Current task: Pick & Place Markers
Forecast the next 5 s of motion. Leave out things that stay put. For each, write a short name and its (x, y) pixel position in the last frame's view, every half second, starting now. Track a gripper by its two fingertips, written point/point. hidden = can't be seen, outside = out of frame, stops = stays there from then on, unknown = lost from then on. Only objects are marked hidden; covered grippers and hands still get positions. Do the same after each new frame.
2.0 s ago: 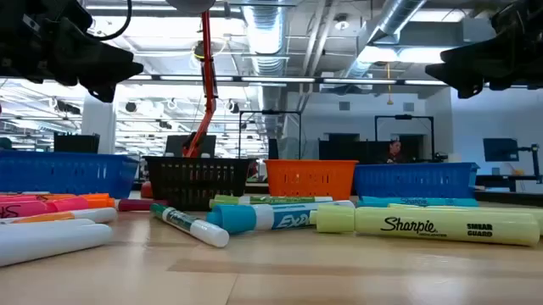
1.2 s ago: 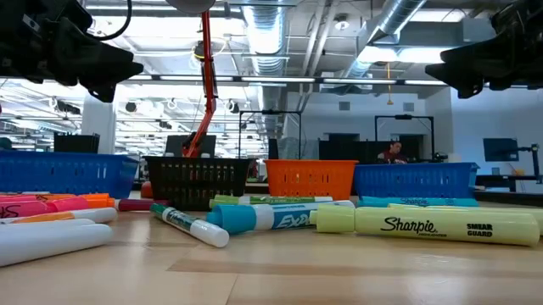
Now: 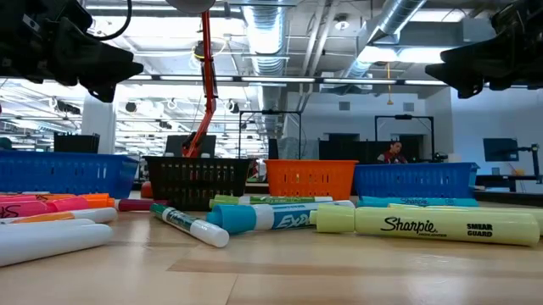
robot's left gripper: (142, 69)/(133, 60) (142, 69)/(133, 60) (142, 69)/(133, 60) (142, 69)/(133, 60) (138, 66)/(129, 51) (125, 10)/outside (161, 70)/(149, 56) (35, 82)/(9, 55) outside outside outside
robot's right gripper: (440, 60)/(426, 71) (440, 60)/(426, 71) (440, 60)/(426, 71) (440, 60)/(426, 71) (440, 60)/(426, 71) (441, 56)/(426, 72) (435, 37)/(424, 54) (437, 25)/(426, 44) (437, 25)/(426, 44) (438, 20)/(427, 39) (438, 20)/(427, 39)

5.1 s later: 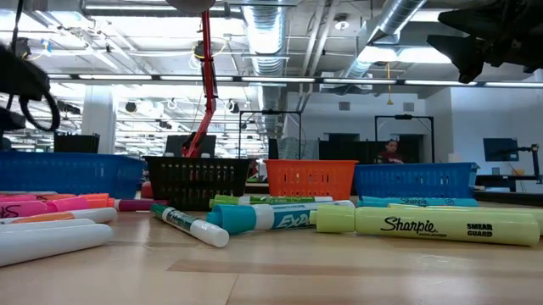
dark blue capped marker: (17, 197) (17, 197) (19, 196) (34, 187) (50, 177) (81, 164) (121, 143) (125, 143) (116, 166) hidden hidden
blue plastic basket: (67, 176) (72, 177) (84, 178) (86, 178) (89, 178) (97, 178) (112, 179) (118, 180) (112, 180) (103, 180) (103, 180)
robot's left gripper: outside outside (15, 196)/outside (51, 193)/(28, 202) (45, 200)/(37, 202) (126, 141)/(122, 144) (146, 130)/(143, 133) (142, 145)/(139, 148) (123, 186)/(117, 190) (146, 142)/(137, 141) (149, 57)/(139, 47)
robot's right gripper: (438, 20)/(427, 39) (438, 20)/(427, 38) (438, 21)/(427, 38) (438, 21)/(427, 38) (438, 21)/(427, 38) (441, 10)/(430, 30) (433, 12)/(420, 34) (415, 15)/(404, 37) (397, 11)/(388, 33) (372, 7)/(366, 29) (304, 17)/(301, 38)

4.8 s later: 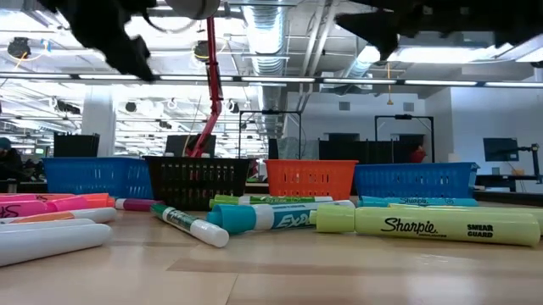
lime green marker: (271, 202) (271, 202) (271, 202) (271, 202) (268, 116) (217, 40) (195, 31) (195, 35) (193, 34) (193, 33) (178, 58)
robot's left gripper: (154, 80)/(146, 71) (147, 82)/(137, 76) (149, 90)/(139, 85) (152, 87)/(142, 82) (158, 79)/(149, 73) (172, 60)/(163, 52) (186, 55)/(181, 49) (191, 48)/(187, 41) (195, 40)/(191, 32) (197, 38)/(195, 33) (191, 53)/(190, 48)
robot's right gripper: outside/(331, 18) (286, 73)/(282, 87) (287, 199)/(285, 193) (289, 217)/(289, 213) (285, 125)/(285, 128) (228, 52)/(229, 54) (206, 45)/(206, 49) (207, 51)/(208, 55) (206, 49)/(206, 53) (205, 48)/(206, 53) (218, 76)/(223, 83)

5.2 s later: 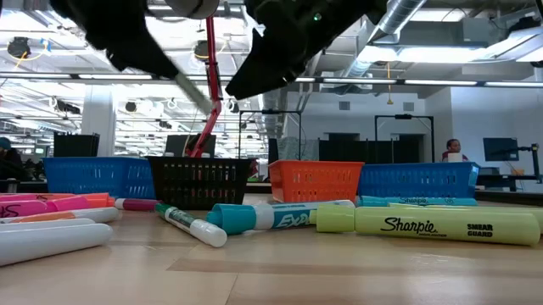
lime green marker: (171, 70) (115, 100) (83, 136) (77, 170) stops
orange highlighter: (59, 202) (59, 202) (59, 202) (59, 202) (59, 202) (59, 202) (58, 201) (58, 189) (136, 113) (197, 122) (210, 152)
robot's left gripper: (177, 81)/(177, 78) (120, 109)/(122, 107) (107, 150)/(113, 149) (159, 119)/(164, 114) (110, 121)/(102, 111) (32, 183)/(15, 178) (25, 206)/(8, 204) (30, 197)/(22, 194) (156, 104)/(153, 101) (196, 119)/(192, 121) (211, 152)/(205, 158)
robot's right gripper: (229, 93)/(237, 98) (229, 93)/(237, 98) (225, 88)/(234, 95) (216, 73)/(223, 84) (206, 75)/(209, 92) (206, 68)/(208, 88) (207, 68)/(208, 88) (205, 66)/(207, 87) (219, 79)/(220, 101) (239, 93)/(236, 114) (237, 97)/(236, 117)

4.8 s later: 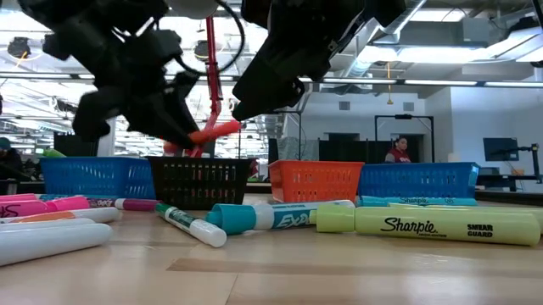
orange highlighter: (202, 136) (215, 172) (204, 190) stops
thick teal Expo marker: (281, 216) (281, 216) (281, 216) (281, 216) (272, 215) (256, 210) (237, 157) (219, 92) (204, 36) (202, 33) (199, 32)
dark green Expo marker: (189, 225) (189, 225) (189, 225) (189, 225) (185, 225) (128, 229) (113, 230) stops
robot's left gripper: (201, 142)/(195, 147) (216, 146)/(206, 155) (209, 71)/(200, 67) (171, 90)/(159, 85) (176, 85)/(165, 79) (182, 76)/(172, 70) (192, 63)/(185, 57) (182, 22)/(176, 14) (186, 44)/(176, 33) (191, 26)/(182, 13) (208, 39)/(205, 32)
robot's right gripper: (237, 96)/(236, 116) (241, 101)/(239, 120) (252, 111)/(248, 129) (300, 152)/(278, 161) (314, 203)/(293, 198) (298, 227)/(293, 225) (254, 85)/(254, 86) (226, 92)/(229, 94) (228, 60)/(231, 62) (226, 62)/(228, 64) (223, 61)/(226, 63)

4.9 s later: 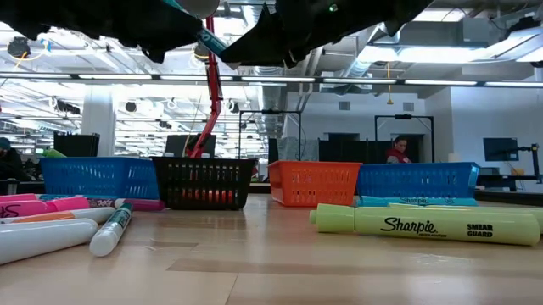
thick teal Expo marker: (199, 31) (199, 33) (188, 39) (152, 75) (122, 117) hidden hidden hidden hidden hidden hidden
magenta capped marker: (103, 204) (103, 204) (103, 204) (103, 204) (103, 204) (103, 204) (103, 204) (103, 204) (105, 203) (110, 132) (148, 91)
robot's left gripper: (206, 35)/(202, 27) (208, 36)/(206, 31) (200, 48)/(199, 43) (159, 83)/(161, 76) (125, 135)/(128, 132) (137, 124)/(144, 118) (116, 111)/(106, 101) (134, 171)/(121, 172) (118, 209)/(108, 213) (119, 132)/(116, 130) (156, 92)/(153, 91)
robot's right gripper: (223, 59)/(225, 61) (223, 61)/(227, 64) (228, 75)/(236, 84) (234, 82)/(241, 91) (234, 80)/(240, 89) (227, 68)/(235, 79) (226, 60)/(230, 75) (226, 60)/(230, 75) (226, 60)/(230, 75) (225, 59)/(229, 74) (196, 56)/(201, 70)

